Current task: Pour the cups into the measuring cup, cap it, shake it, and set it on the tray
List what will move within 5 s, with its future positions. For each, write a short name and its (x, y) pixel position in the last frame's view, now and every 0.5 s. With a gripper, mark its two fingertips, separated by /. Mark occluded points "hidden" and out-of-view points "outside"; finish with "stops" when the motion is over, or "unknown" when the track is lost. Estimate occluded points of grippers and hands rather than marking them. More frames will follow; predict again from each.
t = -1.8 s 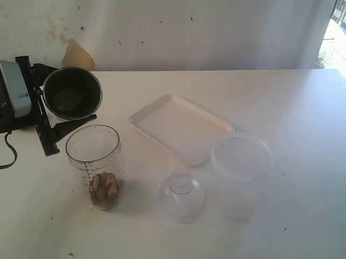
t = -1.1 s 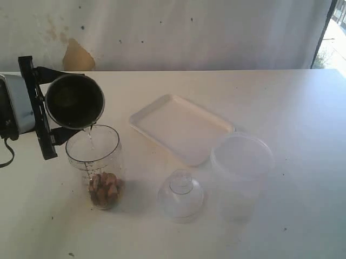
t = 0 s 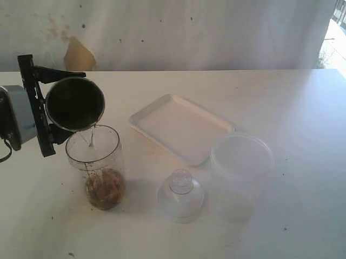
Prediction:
stainless steel cup: (75, 104) (76, 105) (75, 105) (75, 104) (73, 102) (67, 99) (61, 95) (60, 96) (64, 100) stops
robot's left gripper: (90, 74)/(97, 118) (90, 74)/(97, 117) (90, 74)/(97, 117) (91, 75)/(97, 117) (88, 74)/(99, 118) (52, 54)/(80, 70) (43, 66)/(72, 75) (61, 79)/(86, 90) (63, 82)/(88, 93) (59, 79)/(91, 90) (58, 75)/(90, 84)

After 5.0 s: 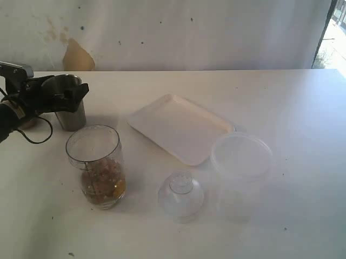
robot's left gripper: (58, 75)/(90, 84) (55, 61)/(88, 71) (45, 14)/(81, 26) outside outside outside outside outside outside outside outside

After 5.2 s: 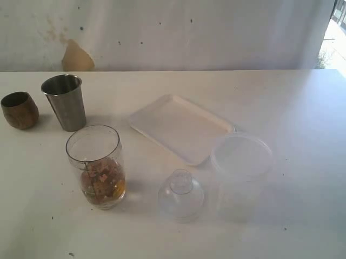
translucent plastic container: (241, 175) (241, 175) (241, 175) (241, 175) (241, 175) (241, 175) (241, 175) (241, 175) (241, 175) (242, 174) (258, 157)
robot's right gripper: outside outside outside outside outside outside (283, 82)/(283, 82) (250, 130)/(272, 122) (244, 154)/(264, 146) (258, 164)/(260, 163) (277, 146)/(279, 145)

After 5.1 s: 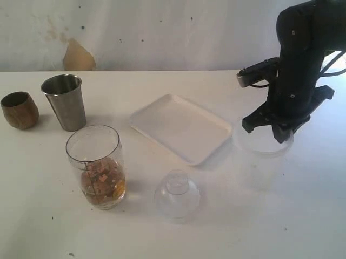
translucent plastic container: (262, 152) (246, 144) (252, 147) stops
robot's right gripper: (278, 140)/(281, 139) (264, 137)/(266, 136) (263, 136)/(275, 132) (254, 118)/(281, 109) (175, 90)/(204, 78) (158, 194)/(190, 168) (157, 201)/(186, 179) (159, 188)/(188, 169) (160, 193)/(187, 176) (162, 194)/(188, 177) (161, 187)/(187, 170)

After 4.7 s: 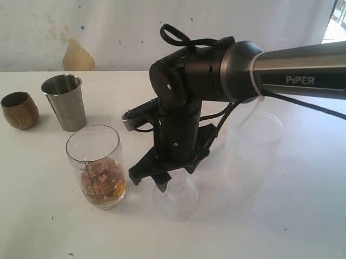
clear domed lid: (175, 195) (175, 195) (175, 195) (179, 181) (132, 126) (101, 125) (101, 129) (102, 134) (94, 131) (90, 126) (92, 132)
robot's right gripper: (161, 189)/(187, 172) (161, 187)/(188, 171) (163, 189)/(188, 174) (173, 193)/(193, 181) (125, 116)/(152, 107) (93, 112)/(121, 104) (93, 119)/(121, 111) (93, 123)/(120, 115) (84, 119)/(112, 111) (77, 112)/(105, 105) (79, 119)/(106, 112)

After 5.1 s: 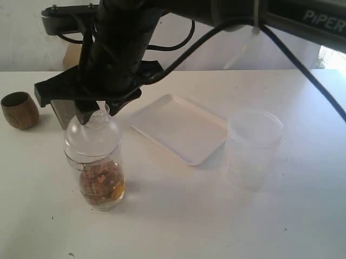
robot's right gripper: (81, 119)/(108, 112) (84, 120)/(111, 112) (84, 120)/(111, 112) (84, 120)/(111, 112) (81, 121)/(115, 110) (80, 107)/(114, 97) (92, 79)/(92, 79) (79, 100)/(80, 100) (103, 104)/(103, 104) (90, 105)/(90, 105) (87, 106)/(87, 106)

